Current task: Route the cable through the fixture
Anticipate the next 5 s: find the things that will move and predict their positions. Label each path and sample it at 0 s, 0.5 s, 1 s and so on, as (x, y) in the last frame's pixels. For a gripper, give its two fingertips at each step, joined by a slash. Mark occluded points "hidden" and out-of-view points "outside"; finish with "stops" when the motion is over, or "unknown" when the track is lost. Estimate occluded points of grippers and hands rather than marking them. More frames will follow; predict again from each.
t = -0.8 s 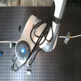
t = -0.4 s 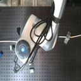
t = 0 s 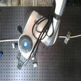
robot's right gripper: (34, 41)/(34, 41) (33, 34)/(33, 33) (29, 32)/(29, 31) (24, 30)/(24, 29) (19, 30)/(18, 29) (18, 33)/(18, 32) (16, 32)/(15, 32) (16, 35)/(16, 34) (17, 36)/(18, 35) (17, 34)/(17, 34) (15, 33)/(15, 33)

